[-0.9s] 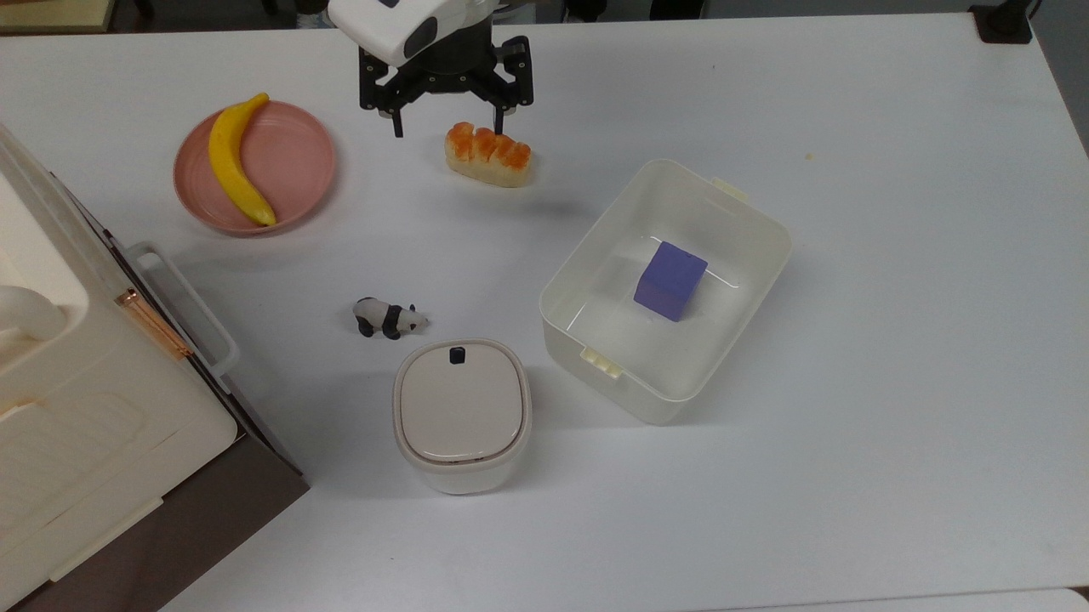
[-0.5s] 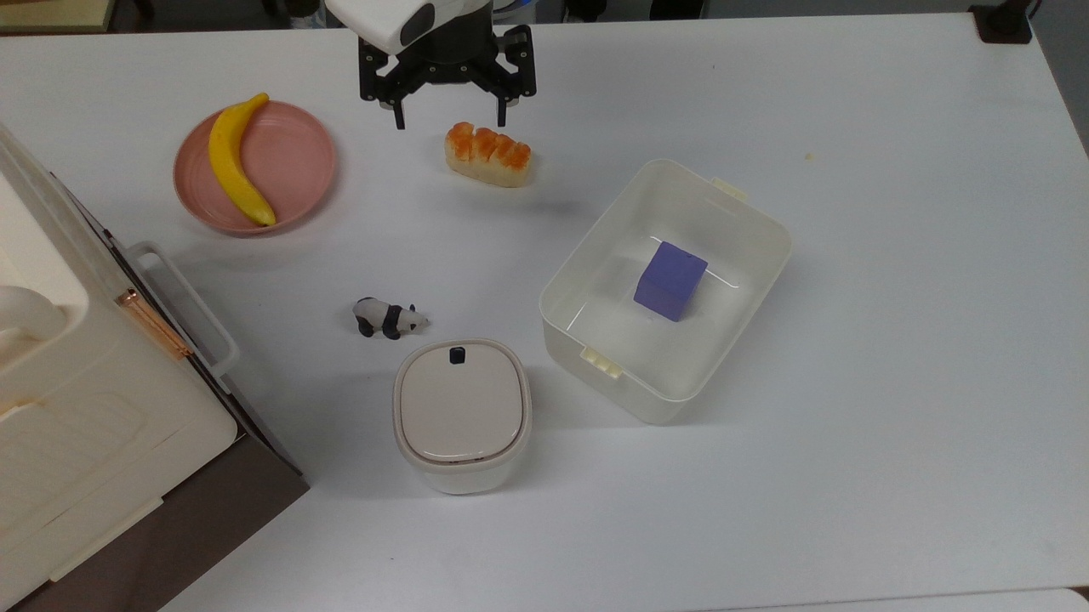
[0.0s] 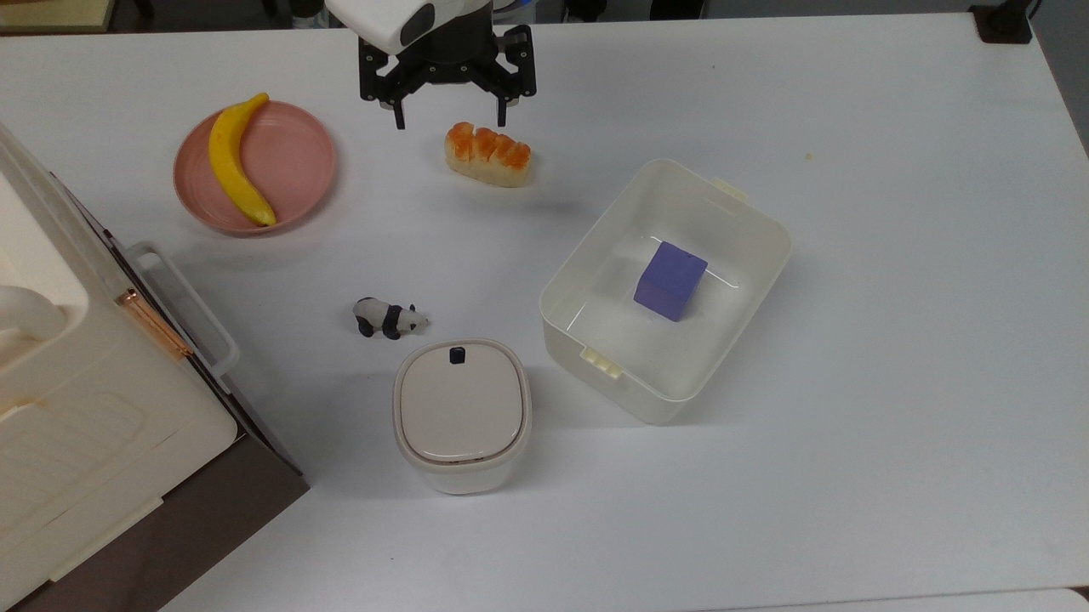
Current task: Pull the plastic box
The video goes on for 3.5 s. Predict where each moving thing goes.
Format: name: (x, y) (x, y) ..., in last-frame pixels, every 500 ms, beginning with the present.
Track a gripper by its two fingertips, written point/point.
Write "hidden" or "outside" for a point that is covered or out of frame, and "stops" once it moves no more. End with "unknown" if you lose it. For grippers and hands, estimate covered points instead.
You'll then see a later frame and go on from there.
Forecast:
translucent plastic box: (665, 291) (665, 291) (665, 291) (665, 291) (665, 291) (643, 284) (621, 274) (613, 270)
purple cube: (670, 280) (670, 280) (670, 280) (670, 280) (670, 280) (654, 275) (635, 267) (626, 264)
gripper: (405, 124)/(496, 121) (412, 125)/(502, 122) (455, 165)/(540, 142) (553, 250)/(617, 206) (599, 265)/(649, 213) (565, 246)/(605, 189) (516, 231)/(550, 168) (487, 206)/(539, 152)

